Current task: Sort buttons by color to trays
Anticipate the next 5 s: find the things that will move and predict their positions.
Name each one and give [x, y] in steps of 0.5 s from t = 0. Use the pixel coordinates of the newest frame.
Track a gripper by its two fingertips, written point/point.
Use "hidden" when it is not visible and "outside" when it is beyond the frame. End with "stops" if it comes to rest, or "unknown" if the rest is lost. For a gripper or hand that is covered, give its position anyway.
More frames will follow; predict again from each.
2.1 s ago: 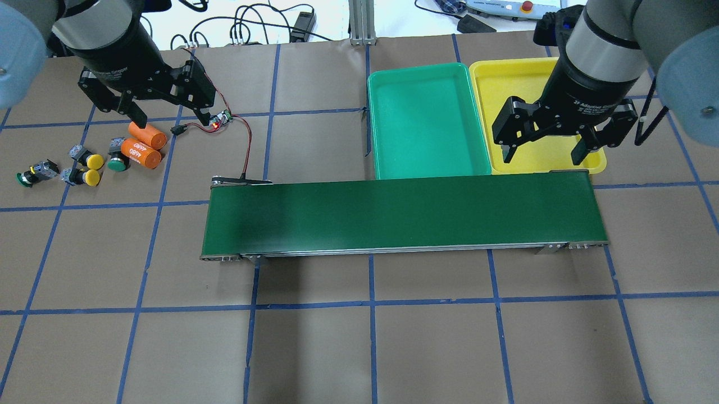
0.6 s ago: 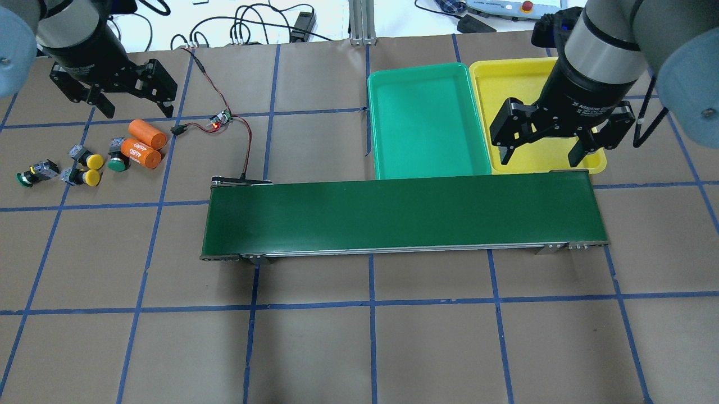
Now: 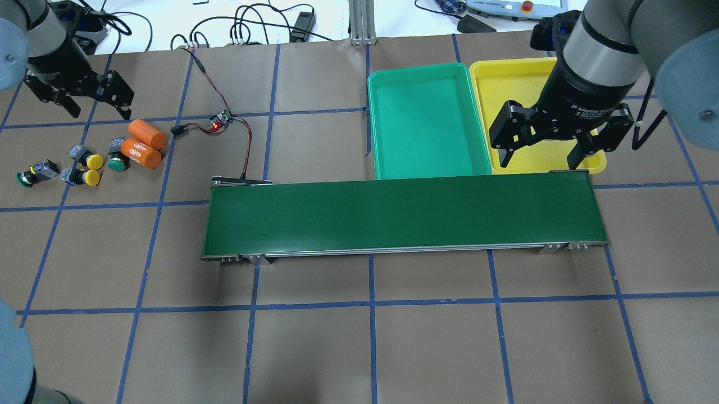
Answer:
robot's left gripper: [82, 113]/[129, 115] [99, 119]/[135, 130] [121, 131]/[149, 145] [130, 138]/[154, 152] [129, 140]/[153, 154] [124, 133]/[152, 145] [124, 140]/[152, 149] stops

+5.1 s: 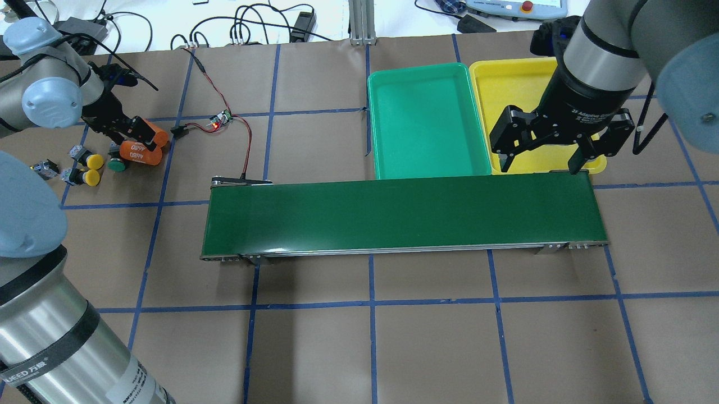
orange cylinder with white 4680 print: [140, 153] [141, 153] [147, 158] [170, 173] [205, 196] [225, 210] [235, 218] [245, 218] [255, 217] [266, 216] [278, 216]
robot's left gripper: [123, 143]/[153, 148] [127, 146]/[156, 151] [133, 153]/[162, 156] [143, 165]/[178, 163] [186, 194]/[225, 188] [209, 207]/[247, 203] [209, 209]/[250, 204] [180, 166]/[221, 162] [133, 118]/[169, 123] [100, 89]/[130, 105] [118, 100]/[144, 113]

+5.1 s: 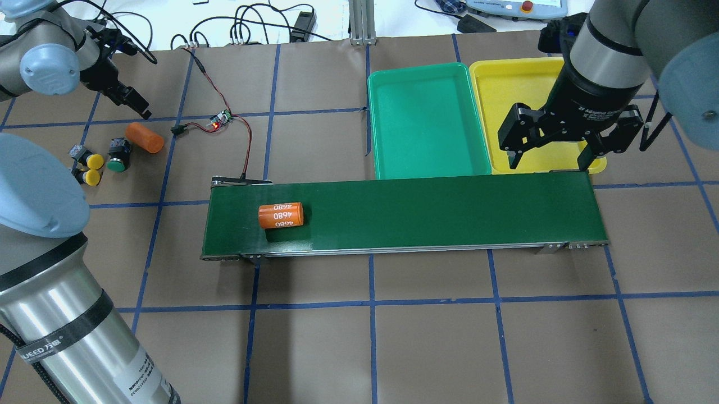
orange cylinder with white 4680 print: [281, 215] [291, 215] [302, 214] [312, 214] [323, 214] [333, 213] [343, 213] [351, 212] [363, 212] [375, 212] [386, 212]
plain orange cylinder: [145, 138] [145, 138] [146, 141] [149, 145] [153, 150] [191, 173] [240, 201] [253, 220] [262, 219] [271, 213] [281, 213]
robot's left gripper: [121, 104]/[147, 116] [133, 119]/[156, 129] [141, 133]/[164, 141] [144, 138]/[166, 145] [142, 144]/[167, 145] [175, 174]/[210, 165] [225, 203]/[263, 193] [241, 224]/[278, 216] [231, 208]/[271, 200] [207, 189]/[248, 181] [115, 132]/[154, 130]

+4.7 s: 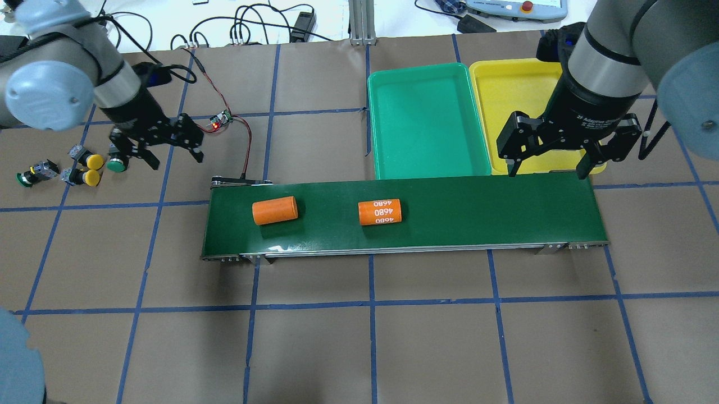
orange cylinder with white 4680 print: [380, 212] [389, 212] [400, 211] [410, 210] [420, 210] [431, 210] [442, 209] [452, 209] [463, 208] [474, 208] [485, 207]
plain orange cylinder: [274, 211] [285, 213] [295, 214] [305, 214] [315, 213] [325, 213] [336, 212] [346, 211] [357, 211] [368, 210] [379, 210]
green push button: [118, 155] [118, 155] [118, 155] [118, 155] [118, 155] [120, 156] [122, 158] [125, 161] [144, 169] [177, 181] [214, 200]
robot's left gripper: [168, 169]/[209, 162] [96, 118]/[134, 118] [92, 119]/[127, 120] [99, 127]/[133, 127] [105, 136]/[138, 135] [109, 146]/[141, 145] [121, 154]/[143, 152] [122, 156]/[141, 155] [127, 161]/[141, 159] [154, 170]/[170, 168] [216, 197]/[233, 194]

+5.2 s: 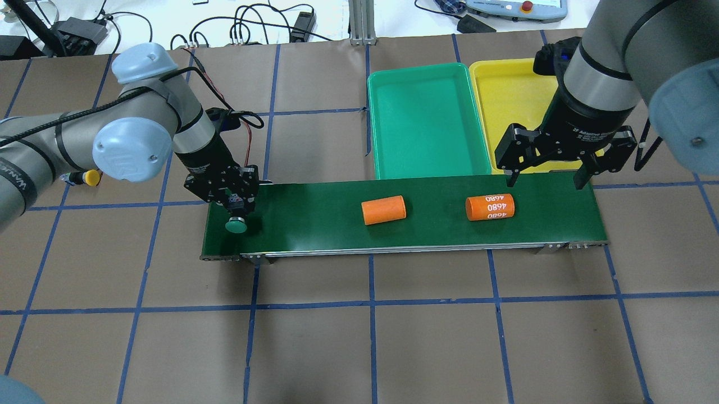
orange cylinder with white 4680 print: [490, 206] [501, 206] [512, 206] [524, 206] [535, 205] [547, 204] [558, 204] [569, 203] [579, 203] [589, 202] [601, 202]
plain orange cylinder: [383, 210] [395, 210] [406, 209] [417, 209] [428, 208] [440, 208] [450, 207] [460, 207] [471, 206] [480, 205] [491, 205]
green push button: [236, 213] [254, 222] [266, 223] [278, 222] [289, 221] [300, 221] [310, 221] [321, 220] [330, 220] [340, 219] [350, 219]
robot's left gripper: [234, 210]/[252, 207] [248, 218]/[267, 217] [206, 183]/[246, 178] [123, 135]/[157, 140] [83, 127]/[111, 141] [71, 115]/[95, 133] [74, 115]/[95, 132] [74, 116]/[96, 133] [73, 119]/[94, 135] [80, 127]/[100, 142] [84, 137]/[104, 151]
robot's right gripper: [511, 182]/[574, 184] [511, 182]/[574, 184] [512, 182]/[575, 184] [512, 182]/[574, 184] [511, 182]/[574, 185] [511, 183]/[574, 185] [511, 184]/[574, 186] [514, 180]/[576, 181] [502, 167]/[560, 168] [492, 165]/[547, 165] [458, 166]/[508, 164]

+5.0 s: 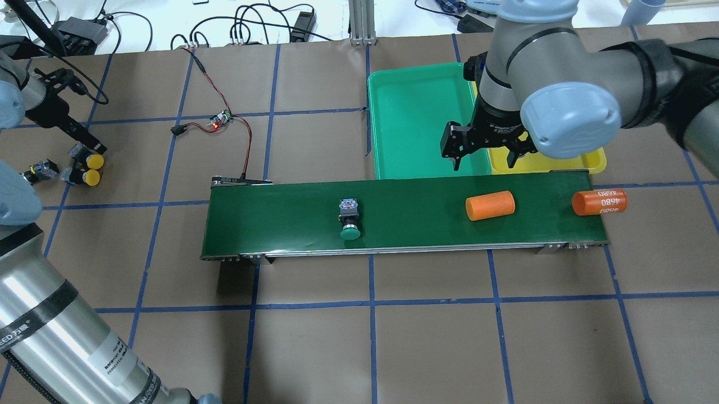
orange cylinder with white 4680 print: [599, 202] [633, 208] [643, 210] [643, 210] hidden hidden hidden hidden [643, 210] stops
plain orange cylinder: [490, 205] [499, 205] [508, 204] [517, 204] [526, 204] [535, 203] [545, 203] [556, 203] [568, 202] [578, 202] [585, 201]
green push button: [349, 219] [359, 219] [368, 219] [376, 218] [385, 218] [393, 218] [402, 217] [415, 217] [429, 206] [454, 169] [481, 132]
yellow push button: [86, 157] [86, 157] [86, 157] [86, 157] [88, 158] [89, 160] [91, 160] [116, 166] [173, 184] [228, 196] [263, 202]
robot's left gripper: [84, 137]/[104, 151] [87, 144]/[106, 157] [86, 148]/[104, 161] [85, 153]/[103, 165] [81, 157]/[100, 168] [80, 159]/[99, 169] [82, 162]/[102, 165] [106, 173]/[134, 168] [163, 191]/[198, 181] [221, 209]/[256, 201] [252, 210]/[285, 209]
robot's right gripper: [460, 166]/[510, 164] [442, 169]/[490, 167] [437, 175]/[485, 173] [435, 177]/[484, 175] [423, 181]/[471, 181] [397, 201]/[442, 203] [390, 209]/[434, 212] [398, 210]/[437, 213] [417, 205]/[436, 207] [457, 161]/[476, 165] [465, 118]/[484, 120]

